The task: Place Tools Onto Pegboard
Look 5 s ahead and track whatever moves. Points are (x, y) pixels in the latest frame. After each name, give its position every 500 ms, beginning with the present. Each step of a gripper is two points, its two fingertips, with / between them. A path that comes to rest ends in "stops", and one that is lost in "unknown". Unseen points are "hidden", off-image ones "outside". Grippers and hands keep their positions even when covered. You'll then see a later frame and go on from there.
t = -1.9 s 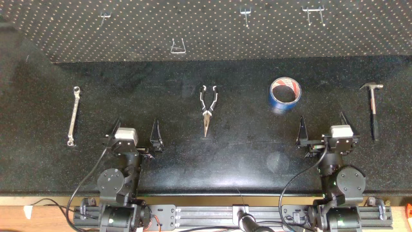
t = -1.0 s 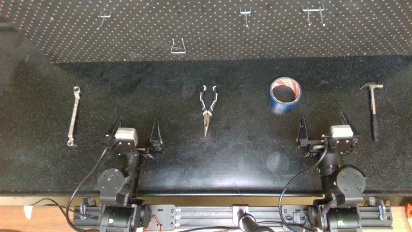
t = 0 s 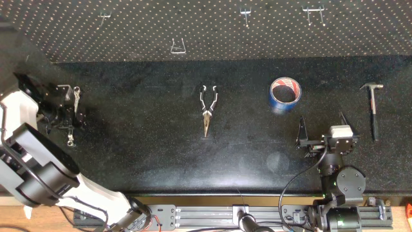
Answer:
silver ring wrench: (74, 116) (61, 109) (75, 85) (107, 57) (107, 57) (106, 57) (108, 52) (120, 37) stops
robot's left gripper: (59, 124)/(88, 123) (74, 122)/(74, 122) (72, 95)/(72, 95) (111, 66)/(111, 66) (106, 67)/(107, 67) (110, 67)/(110, 67) (111, 59)/(111, 59) (94, 61)/(126, 57) (158, 110)/(190, 109) (188, 107)/(218, 107) (189, 93)/(218, 95)

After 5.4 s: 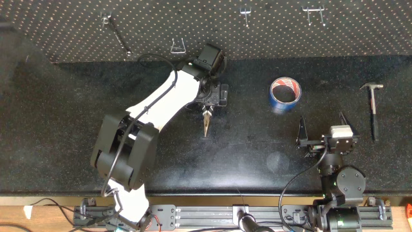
needle-nose pliers: (208, 110) (208, 110) (208, 110) (208, 109) (209, 109) (205, 107) (185, 98) hidden hidden hidden (176, 46)
robot's left gripper: (193, 99)/(222, 101) (193, 99)/(221, 100) (194, 99)/(222, 100) (200, 98)/(222, 99) (205, 97)/(217, 98) (206, 95)/(219, 96) (177, 80)/(193, 79) (161, 17)/(179, 16) (164, 13)/(181, 12) (156, 15)/(191, 14) (104, 78)/(141, 74)

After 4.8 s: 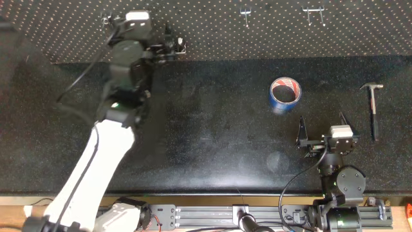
blue tape roll: (285, 93) (285, 93) (285, 93) (285, 93) (285, 93) (285, 93) (285, 93) (285, 93) (277, 82) (248, 33) (247, 29)
robot's left gripper: (127, 28)/(165, 27) (109, 109)/(145, 109) (124, 117)/(157, 119) stops
robot's right gripper: (302, 114)/(338, 111) (302, 114)/(338, 111) (302, 114)/(338, 111) (302, 114)/(338, 111) (302, 114)/(338, 111) (302, 111)/(341, 105) (310, 79)/(346, 85) (256, 86)/(287, 88) (269, 92)/(270, 93) (232, 26)/(234, 26) (219, 28)/(231, 26)

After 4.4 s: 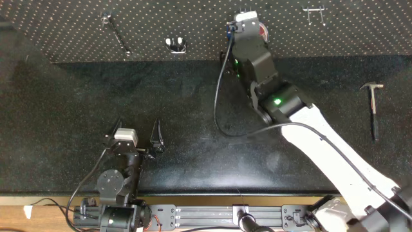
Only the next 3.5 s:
blue tape roll: (248, 34) (247, 30) (246, 26) stops
small claw hammer: (373, 110) (373, 110) (373, 110) (373, 99) (373, 81) (347, 53) (319, 48) (314, 45)
robot's right gripper: (230, 34)/(232, 34) (223, 23)/(234, 21) (308, 105)/(341, 110) (362, 112)/(395, 116) (368, 124)/(385, 124) (344, 62)/(345, 61) (319, 61)/(320, 61) (300, 57)/(333, 52)

